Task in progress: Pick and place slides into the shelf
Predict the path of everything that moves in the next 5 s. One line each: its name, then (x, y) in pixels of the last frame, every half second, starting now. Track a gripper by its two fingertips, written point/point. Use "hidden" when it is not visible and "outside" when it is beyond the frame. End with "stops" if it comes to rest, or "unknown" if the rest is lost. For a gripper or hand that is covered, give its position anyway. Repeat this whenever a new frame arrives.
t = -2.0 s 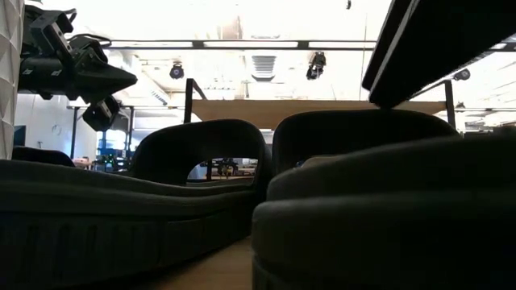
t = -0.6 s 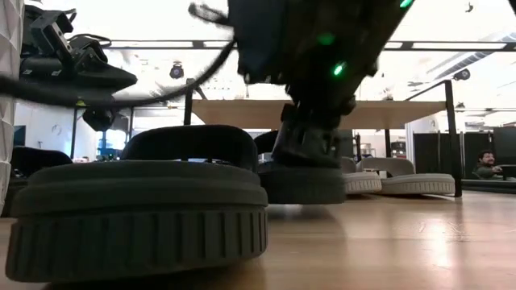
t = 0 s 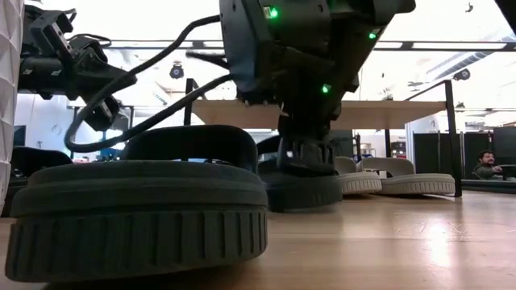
black slide sandal: (295, 177) (297, 179) (319, 130) (316, 148) (314, 166) (311, 180) (311, 180) (311, 180) (301, 181) (292, 180) (283, 177)
robot's right gripper: (289, 146)/(289, 146) (292, 161)/(294, 147) (303, 115)/(313, 102) (294, 130)/(302, 116) (307, 133)/(311, 119) (371, 63)/(379, 75) (358, 82)/(358, 83) (342, 158)/(343, 159) (327, 214)/(327, 214) (300, 198)/(300, 198) (327, 163)/(327, 163)

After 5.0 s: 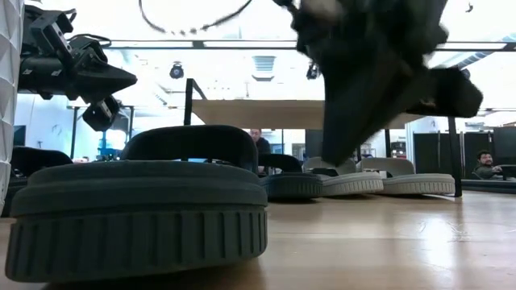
black slide sandal: (138, 206) (138, 206) (138, 206) (138, 206) (138, 206) (135, 206) (178, 190) (200, 181) stops
robot's right gripper: (327, 163)/(327, 163) (255, 121)/(275, 138) (245, 72)/(300, 130) (240, 86)/(252, 91) (233, 88)/(239, 87) (205, 144)/(210, 129) (214, 131)/(215, 129) (233, 139)/(233, 139) (222, 105)/(227, 101) (195, 139)/(202, 126) (201, 148)/(206, 136)

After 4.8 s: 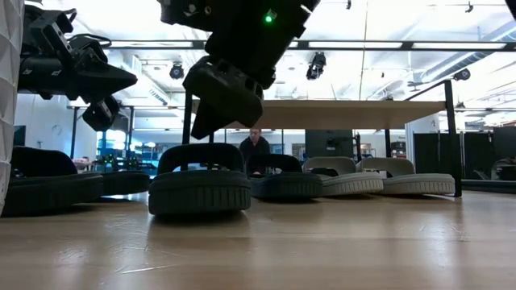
black slide sandal: (200, 181) (200, 181) (201, 171) (218, 165) (220, 160) (229, 162) (235, 169) (235, 177) stops
robot's right gripper: (197, 135)/(204, 123) (205, 156)/(210, 144) (210, 162)/(213, 154) (235, 154)/(236, 154) (242, 147)/(242, 147) (233, 155)/(236, 150) (227, 151)/(236, 141) (248, 147)/(255, 137) (304, 96)/(305, 96) (316, 60)/(317, 61) (320, 64)/(322, 64)

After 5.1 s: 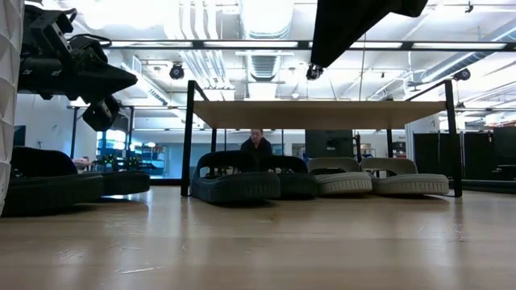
robot's right gripper: (319, 64)/(320, 65) (316, 66)/(318, 67) (314, 68)/(316, 68) (329, 87)/(331, 87) (278, 163)/(281, 165) (272, 180)/(274, 181) (271, 179)/(273, 180) (269, 178)/(271, 179) (267, 179)/(269, 179) (267, 181)/(270, 181) (254, 185)/(256, 186)

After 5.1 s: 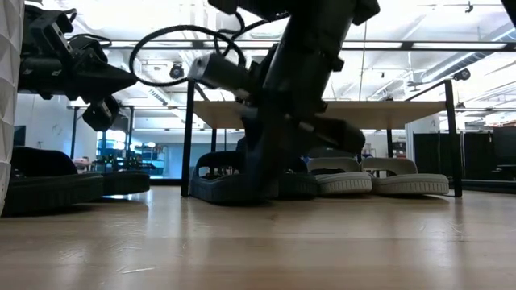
black slide sandal: (234, 178) (227, 178) (221, 177) (221, 177) (222, 177) (222, 177) (222, 177) (222, 177) (223, 177) (226, 177) (228, 177)
robot's left gripper: (134, 83)/(134, 82) (134, 83)/(134, 82) (134, 83)/(134, 82) (134, 83)/(134, 82) (134, 83)/(134, 82) (134, 83)/(134, 82) (143, 61)/(143, 61) (152, 53)/(152, 53) (168, 128)/(168, 128) (187, 162)/(187, 162) (203, 174)/(203, 174)
robot's right gripper: (250, 192)/(253, 193) (216, 177)/(219, 178) (212, 174)/(214, 175) (207, 175)/(209, 175) (182, 118)/(184, 119) (197, 41)/(199, 42) (240, 52)/(241, 53) (249, 59)/(250, 59) (256, 64)/(257, 65) (257, 63)/(258, 64) (263, 66)/(264, 66)

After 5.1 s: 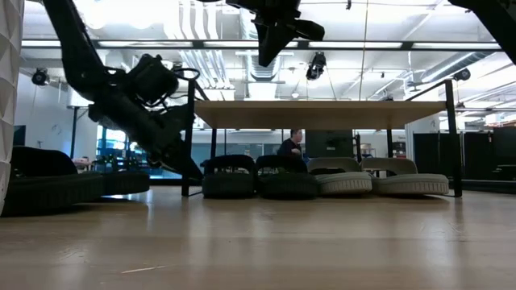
robot's left gripper: (207, 175)/(207, 175) (211, 175)/(211, 175) (190, 140)/(190, 140) (173, 103)/(173, 103) (172, 112)/(172, 112) (172, 110)/(172, 110) (172, 110)/(172, 110) (172, 111)/(172, 111) (165, 103)/(165, 103) (139, 50)/(139, 50) outside
robot's right gripper: (263, 66)/(264, 66) (265, 63)/(266, 63) (295, 35)/(296, 35) (385, 19)/(389, 19) (320, 148)/(323, 149) (287, 184)/(290, 184) (293, 189)/(295, 189) (276, 185)/(278, 185) (253, 136)/(256, 138) (213, 78)/(218, 81) (148, 51)/(169, 75)

